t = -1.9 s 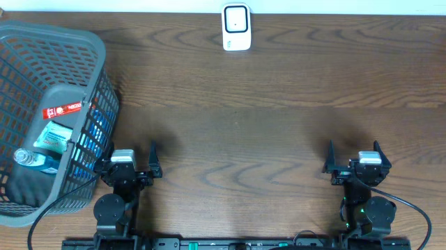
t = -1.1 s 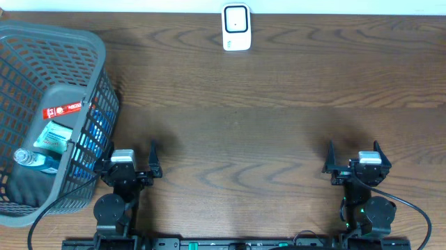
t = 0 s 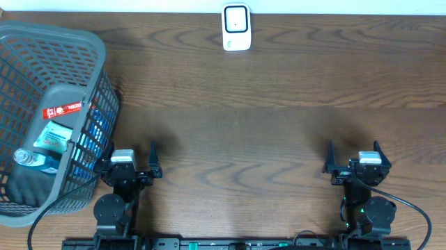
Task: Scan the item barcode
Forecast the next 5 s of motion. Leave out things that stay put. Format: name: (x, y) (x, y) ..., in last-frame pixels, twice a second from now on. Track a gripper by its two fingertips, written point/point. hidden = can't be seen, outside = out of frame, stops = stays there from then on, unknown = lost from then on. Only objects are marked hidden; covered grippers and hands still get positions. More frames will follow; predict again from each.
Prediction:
robot's left gripper: (115, 143)/(153, 142) (115, 143)/(153, 142) (115, 143)/(153, 142) (115, 143)/(153, 142) (115, 143)/(153, 142) (115, 143)/(153, 142) (115, 143)/(153, 142) (115, 143)/(153, 142) (115, 143)/(153, 142) (121, 142)/(158, 143) (121, 136)/(160, 138)

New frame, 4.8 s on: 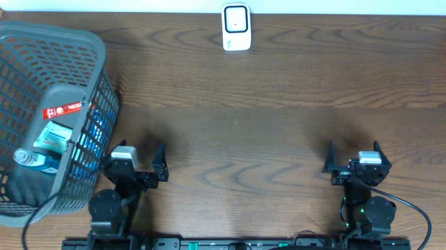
robot's left gripper: (126, 140)/(163, 143) (134, 131)/(171, 137) (64, 108)/(108, 86) outside/(16, 98) outside/(10, 126) (13, 172)/(28, 133) (18, 169)/(34, 133) (28, 174)/(44, 139) (32, 168)/(42, 146) (31, 169)/(42, 145) (35, 165)/(41, 152)

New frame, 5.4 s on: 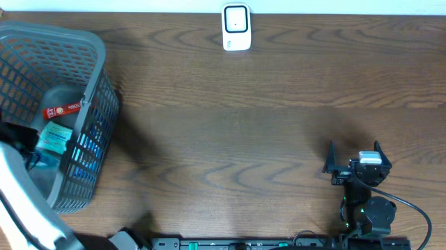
blue mouthwash bottle: (33, 156) (33, 105) (97, 65) (172, 68) (218, 98) (242, 112) (242, 112) (239, 112) stops
robot's left gripper: (17, 159)/(22, 144) (0, 107)/(5, 90) (74, 59)/(80, 46) (169, 59)/(180, 48) (213, 90)/(225, 80) (233, 110)/(242, 99) (233, 108)/(243, 96) (222, 106)/(232, 93) (224, 104)/(234, 92) (222, 95)/(233, 84) (227, 97)/(238, 88)

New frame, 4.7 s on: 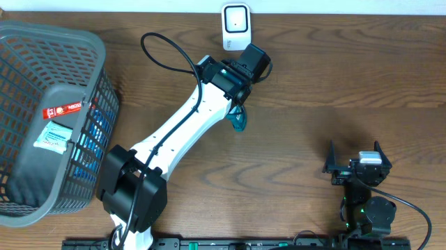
robot's left gripper: (223, 95)/(233, 85) (229, 98)/(240, 89) (235, 99)/(247, 90) (231, 100)/(253, 85) (217, 83)/(250, 67) (76, 79)/(109, 45) (39, 123)/(62, 87) (46, 147)/(58, 112) (50, 157)/(60, 124) (57, 159)/(67, 130) (57, 150)/(57, 147)

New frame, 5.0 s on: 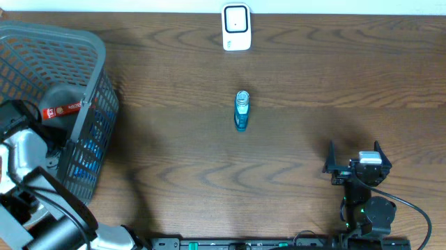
light teal wipes packet: hidden (43, 118) (135, 109) (190, 114) (203, 123) (203, 126) (200, 128) stops
robot's left gripper: (57, 150)/(57, 147) (26, 111)/(27, 108) (145, 103)/(147, 101) (193, 108)/(195, 107) (195, 123)/(221, 116) (202, 110)/(203, 109) (203, 123)/(204, 123) (176, 101)/(209, 91) (49, 102)/(79, 72) (34, 133)/(57, 101) (67, 148)/(92, 126)

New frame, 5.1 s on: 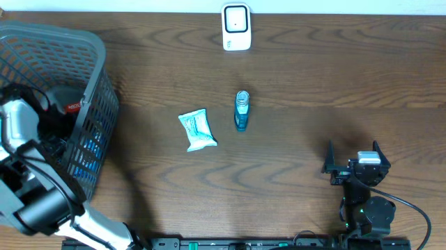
blue cookie pack: (91, 142) (90, 142) (83, 142) (54, 128) (25, 115) (90, 114) (180, 117) (269, 119) (284, 131) stops
robot's left gripper: (72, 150)/(98, 129) (77, 149)/(106, 134) (94, 142)/(96, 141) (67, 139)/(70, 138) (18, 107)/(21, 105) (128, 90)/(130, 90) (258, 93)/(260, 94) (297, 109)/(299, 109) (279, 122)/(311, 121) (296, 122)/(297, 122) (295, 123)/(296, 123)

